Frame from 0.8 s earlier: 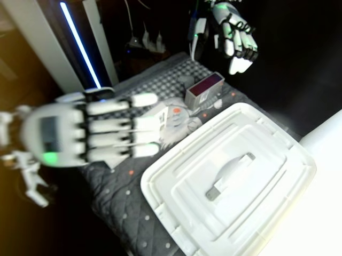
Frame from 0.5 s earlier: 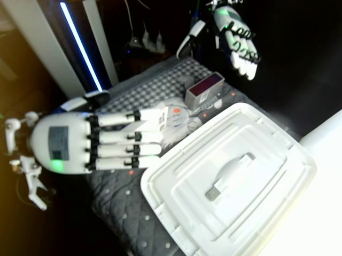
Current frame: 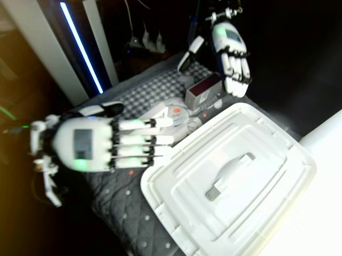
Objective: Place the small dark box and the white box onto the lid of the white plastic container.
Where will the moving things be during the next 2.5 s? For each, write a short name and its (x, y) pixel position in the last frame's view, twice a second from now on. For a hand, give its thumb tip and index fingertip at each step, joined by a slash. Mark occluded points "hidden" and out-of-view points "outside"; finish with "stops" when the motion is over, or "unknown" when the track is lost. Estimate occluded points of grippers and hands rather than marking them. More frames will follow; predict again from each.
small dark box: (205, 91) (205, 91) (201, 90) (219, 92) (246, 110) (258, 127)
flat white box: (136, 135) (136, 135) (134, 130) (146, 132) (168, 163) (193, 203)
left robot hand: (122, 107)/(172, 122) (121, 123)/(162, 130) (121, 125)/(152, 130) (132, 121)/(163, 131) (152, 144)/(195, 154) (158, 138)/(224, 137)
right robot hand: (180, 71)/(229, 92) (178, 78)/(218, 106) (195, 79)/(202, 98) (212, 76)/(224, 96) (236, 93)/(264, 115) (230, 106)/(281, 115)

